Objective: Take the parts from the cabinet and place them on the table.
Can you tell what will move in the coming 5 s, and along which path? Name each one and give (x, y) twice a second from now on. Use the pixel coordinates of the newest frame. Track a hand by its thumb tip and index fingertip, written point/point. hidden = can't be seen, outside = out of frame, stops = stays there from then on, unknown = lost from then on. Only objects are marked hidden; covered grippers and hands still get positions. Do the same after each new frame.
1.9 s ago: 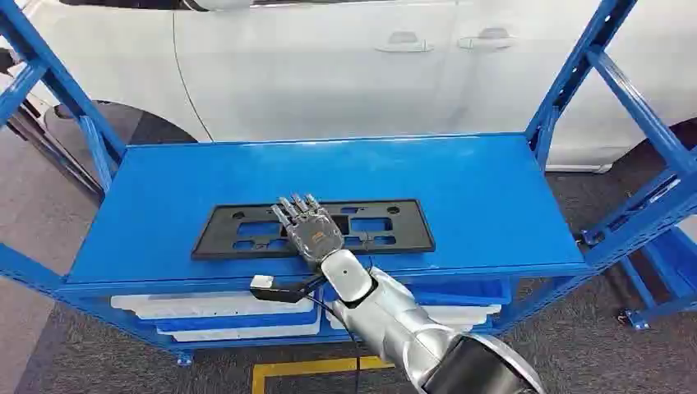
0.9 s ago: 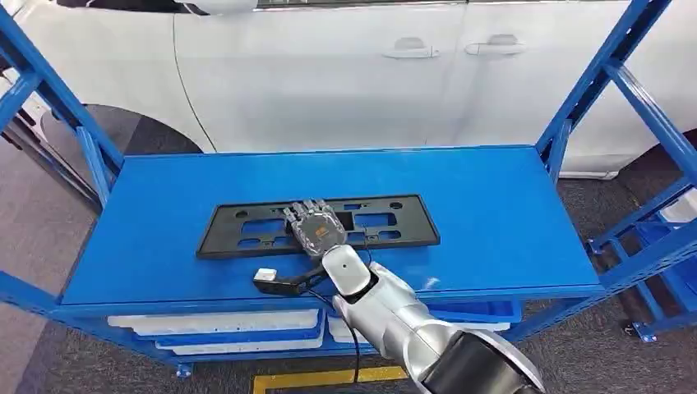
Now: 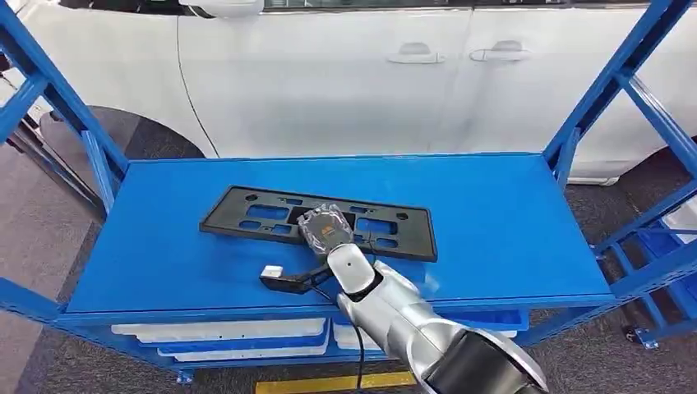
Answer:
black license plate holder: (321, 223) (313, 199) (346, 98) (419, 196) (431, 199) (436, 200) (431, 199) (427, 198) (419, 201) (414, 207) (438, 204)
right robot hand: (307, 233)/(302, 218) (306, 212)/(297, 193) (340, 137)/(367, 125) (389, 283)/(419, 242) (394, 286)/(426, 246) (397, 288)/(430, 248) (398, 287)/(429, 248) (399, 285)/(428, 248) (394, 288)/(424, 253) (395, 293)/(421, 256) (408, 292)/(438, 255)

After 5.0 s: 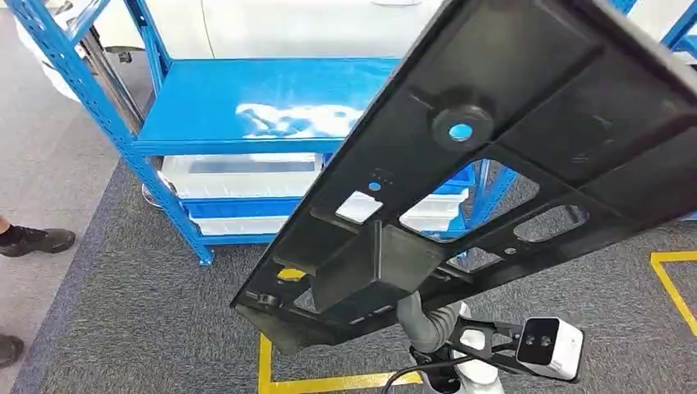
black license plate holder: (438, 204) (454, 203) (470, 202) (478, 196) (486, 189) (493, 182) (505, 188) (508, 197) (501, 202) (491, 203) (481, 198)
right robot hand: (408, 292)/(438, 255) (417, 291)/(449, 253) (425, 290)/(460, 250) (430, 279)/(467, 240) (436, 268)/(473, 230) (441, 257)/(480, 220) (455, 265)/(493, 227) (461, 274)/(497, 236) (459, 280)/(492, 240) (454, 280)/(485, 241) (447, 275)/(477, 237)

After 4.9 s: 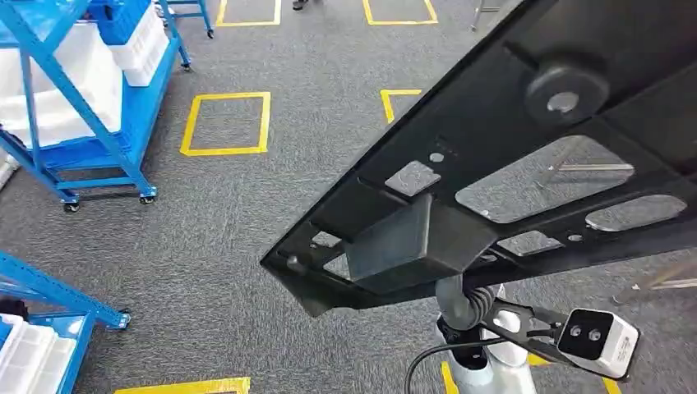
black license plate holder: (482, 199) (476, 193) (470, 188) (466, 192) (461, 188) (458, 190) (463, 188) (462, 188) stops
right robot hand: (448, 276)/(478, 238) (443, 269)/(472, 232) (439, 263)/(467, 227) (438, 268)/(465, 231) (433, 264)/(461, 229) (432, 266)/(460, 230) (435, 262)/(463, 226) stops

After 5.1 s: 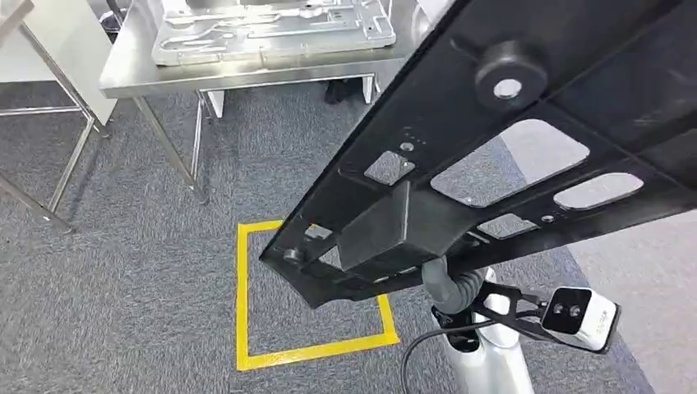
black license plate holder: (457, 185) (462, 184) (467, 183) (467, 180) (455, 170) (458, 174) (462, 173) (457, 165) (458, 155) (482, 105) (460, 97)
right robot hand: (432, 259)/(458, 223) (435, 259)/(462, 223) (439, 258)/(466, 222) (439, 254)/(467, 218) (432, 240)/(456, 205) (434, 246)/(459, 210) (438, 246)/(463, 210) (433, 236)/(457, 200) (434, 228)/(458, 192) (461, 158)/(488, 129) (441, 133)/(460, 110)

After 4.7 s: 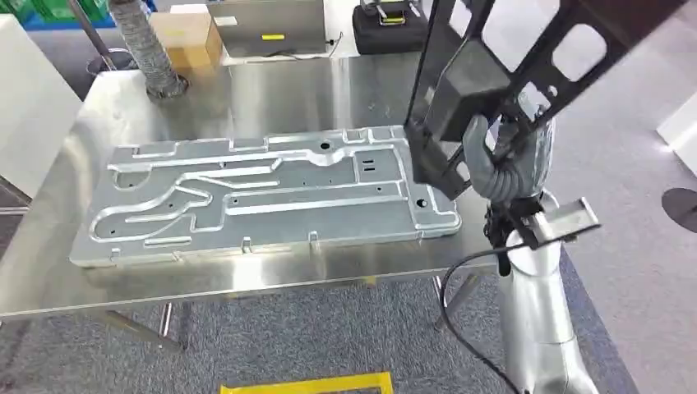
black license plate holder: (495, 76) (436, 111) (377, 146) (331, 178) (338, 192) (344, 198) (341, 202) (347, 203) (354, 204) (358, 203) (353, 192)
right robot hand: (476, 118)/(504, 93) (418, 143)/(430, 121) (360, 169)/(356, 149) (316, 192)/(301, 175) (327, 205)/(313, 189) (332, 214)/(316, 194) (328, 218)/(301, 177) (343, 197)/(342, 128) (412, 193)/(456, 108) (566, 270)/(654, 217) (598, 327)/(683, 298)

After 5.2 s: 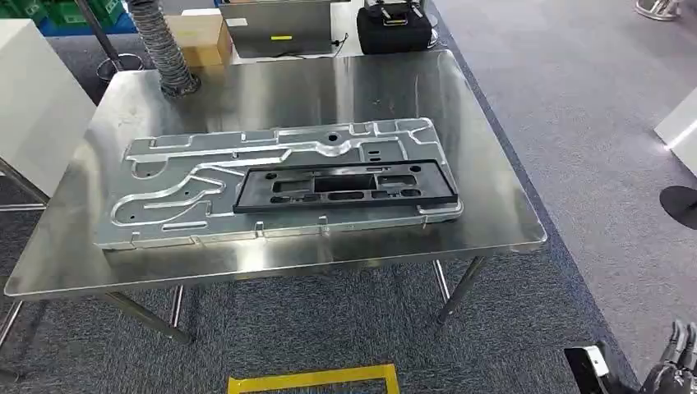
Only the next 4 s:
black license plate holder: (345, 185) (343, 161) (342, 138) (344, 115) (336, 94) (338, 76) (330, 60) (339, 52) (331, 50)
robot's right hand: (685, 343) outside outside outside outside outside outside outside outside

